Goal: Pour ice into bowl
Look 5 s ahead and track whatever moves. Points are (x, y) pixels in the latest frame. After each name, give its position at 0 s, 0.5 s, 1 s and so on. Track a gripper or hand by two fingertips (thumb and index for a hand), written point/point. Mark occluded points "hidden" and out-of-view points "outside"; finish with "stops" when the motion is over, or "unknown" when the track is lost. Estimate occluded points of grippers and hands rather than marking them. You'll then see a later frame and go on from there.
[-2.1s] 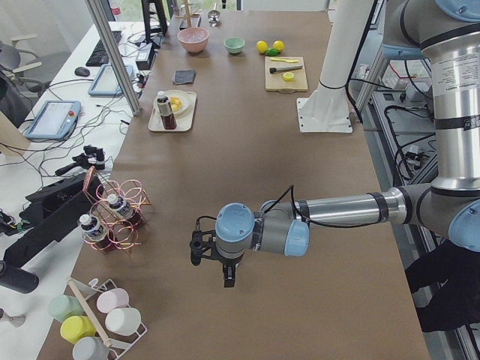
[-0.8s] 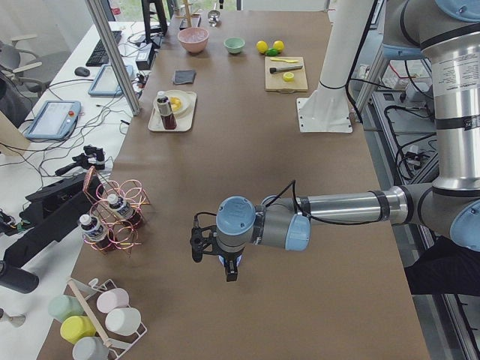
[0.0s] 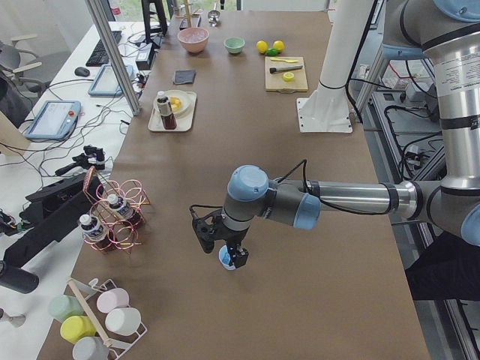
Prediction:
green bowl: (234, 46) (234, 46) (234, 46) (234, 46) (234, 46) (234, 46) (234, 46) (233, 47) (226, 48) (220, 49) (214, 60)
human hand: outside outside outside outside outside outside (443, 195)/(442, 199) (444, 196)/(443, 200) (448, 198)/(447, 203) (452, 200)/(452, 207) (454, 197)/(454, 205)
robot's left gripper: (231, 264)/(218, 238) (232, 264)/(216, 242) (231, 254)/(210, 239) (228, 237)/(203, 229) (232, 232)/(207, 228) (237, 240)/(212, 238) (243, 233)/(219, 233) (248, 237)/(225, 238) (251, 246)/(229, 248) (249, 250)/(226, 252) (245, 254)/(223, 256)
robot's right gripper: (223, 11)/(223, 6) (222, 19)/(223, 13) (225, 29)/(225, 23) (229, 37)/(228, 31) (234, 41)/(232, 35) (235, 45)/(234, 39) (235, 44)/(235, 43) (233, 44)/(233, 43) (229, 42)/(229, 41) (221, 42)/(221, 42) (215, 56)/(215, 55)

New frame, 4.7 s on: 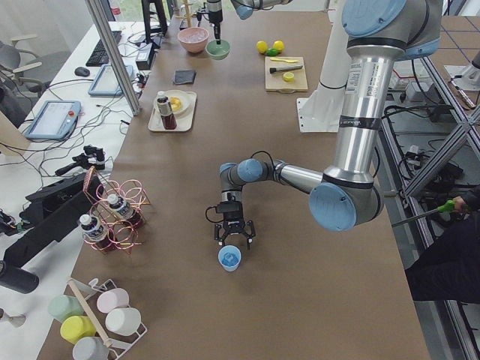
light blue cup: (230, 257) (230, 257) (228, 258) (224, 254) (216, 238) (208, 223) (202, 207) (201, 192) (202, 174) (206, 155) (210, 137)
green bowl: (217, 49) (212, 66) (215, 83) (219, 98) (226, 110) (233, 121) (237, 128) stops
robot's left gripper: (248, 250)/(225, 252) (244, 259)/(222, 260) (243, 266)/(220, 268) (237, 268)/(220, 269) (230, 259)/(213, 260) (216, 235)/(199, 234) (212, 215)/(195, 213) (210, 198)/(193, 196) (210, 194)/(194, 192) (213, 173)/(198, 171) (219, 147)/(204, 144)
robot's right gripper: (219, 46)/(219, 46) (214, 61)/(214, 60) (217, 75)/(217, 75) (221, 95)/(221, 94) (230, 110)/(230, 109) (234, 122)/(234, 122) (236, 123)/(236, 123) (235, 123)/(235, 122) (228, 116)/(229, 108) (207, 79)/(208, 71) (197, 45)/(196, 38)

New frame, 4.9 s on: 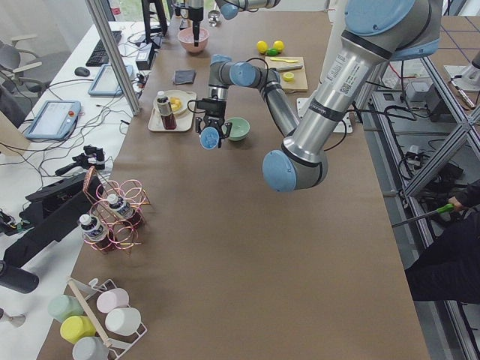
light blue cup: (209, 138) (214, 127) (218, 117) (224, 112) (229, 108) (231, 110) (233, 111) (233, 112) (232, 112) stops
human hand: (449, 201)/(451, 208) (449, 200)/(451, 207) (449, 200)/(452, 207) (449, 204)/(453, 211) (449, 205)/(453, 213) (446, 202)/(449, 210) (444, 199)/(445, 207) (446, 197)/(447, 205) (451, 196)/(453, 203) (456, 195)/(459, 202) (459, 192)/(462, 199)
robot's left gripper: (218, 150)/(203, 147) (224, 133)/(210, 129) (226, 125)/(212, 121) (229, 116)/(216, 112) (236, 112)/(224, 108) (237, 110)/(225, 106) (238, 113)/(225, 110) (238, 113)/(226, 110) (238, 114)/(226, 111) (233, 110)/(222, 107) (229, 109)/(219, 106)
robot's right gripper: (197, 50)/(197, 43) (205, 28)/(204, 22) (215, 19)/(214, 12) (222, 17)/(221, 11) (224, 15)/(224, 10) stops

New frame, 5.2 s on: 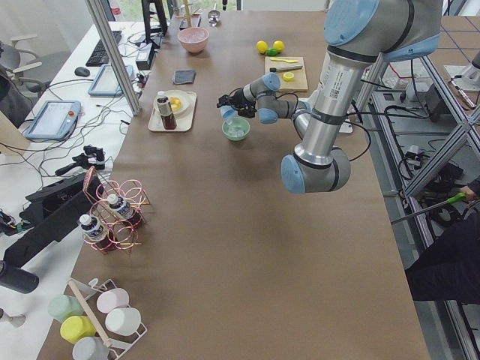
light blue cup: (228, 112) (227, 115) (222, 127) (217, 140) (212, 154) (223, 188) (234, 223) (244, 256) (244, 266) (244, 277) (244, 277)
human hand: (461, 191)/(463, 198) (464, 198)/(466, 205) (465, 200)/(468, 207) (467, 202)/(469, 208) (468, 203)/(471, 210) (468, 203)/(471, 210) (469, 203)/(471, 210) (469, 203)/(471, 210) (468, 202)/(470, 210) (467, 202)/(470, 209) (469, 205)/(472, 212)
robot's left gripper: (228, 110)/(218, 107) (226, 112)/(217, 110) (227, 112)/(217, 109) (221, 126)/(210, 123) (216, 156)/(202, 154) (228, 189)/(212, 188) (247, 229)/(230, 232) (255, 268)/(236, 271) (254, 286)/(236, 288) (255, 289)/(237, 290) (256, 278)/(232, 280)
robot's right gripper: (225, 12)/(226, 6) (225, 12)/(226, 6) (225, 12)/(226, 6) (225, 12)/(226, 6) (223, 11)/(225, 6) (218, 10)/(220, 4) (210, 15)/(213, 9) (203, 29)/(207, 22) (202, 52)/(207, 43) (210, 78)/(213, 68) (222, 103)/(223, 92)

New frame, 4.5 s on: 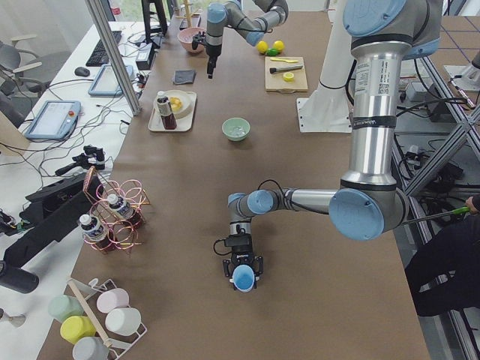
green bowl: (235, 129) (235, 129) (235, 129) hidden hidden hidden (229, 129) (222, 109) (215, 87) (215, 66) (217, 47)
human hand: (467, 202)/(469, 209) (470, 206)/(472, 212) (473, 209)/(475, 216) stops
robot's left gripper: (255, 289)/(237, 290) (256, 278)/(232, 279) (260, 257)/(236, 259) (260, 229)/(237, 230) (238, 214)/(216, 213) (215, 224)/(194, 218) (189, 270)/(169, 254) (186, 286)/(170, 263) (190, 276)/(179, 250) (189, 277)/(181, 250) (193, 256)/(186, 229)
robot's right gripper: (210, 80)/(214, 69) (223, 105)/(224, 93) (223, 120)/(223, 109) (225, 125)/(225, 113) (232, 131)/(231, 120) (231, 127)/(231, 124) (228, 122)/(228, 122) (221, 110)/(221, 109) (214, 83)/(214, 82) (214, 60)/(214, 59) (215, 42)/(215, 42)

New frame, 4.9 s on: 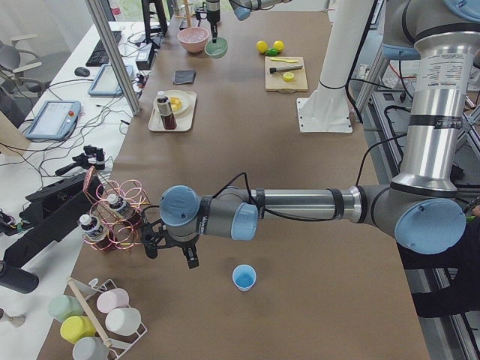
green bowl: (216, 48) (220, 42) (224, 36) (228, 30) (229, 31) (231, 33) (233, 35) stops
robot's left gripper: (192, 259)/(185, 232) (198, 246)/(193, 219) (210, 256)/(205, 229) (215, 271)/(214, 243) (213, 269)/(212, 241) (210, 264)/(210, 236) (210, 262)/(209, 234) (212, 263)/(210, 235) (212, 264)/(212, 236) (215, 267)/(216, 238) (216, 267)/(216, 239)
robot's right gripper: (215, 44)/(214, 44) (218, 31)/(218, 31) (222, 28)/(222, 27) (225, 28)/(225, 28) (226, 29)/(226, 29) (228, 32)/(228, 32) (230, 34)/(230, 34) (231, 35)/(228, 31) (227, 26)/(225, 20) (226, 11)/(226, 6) (229, 2)/outside

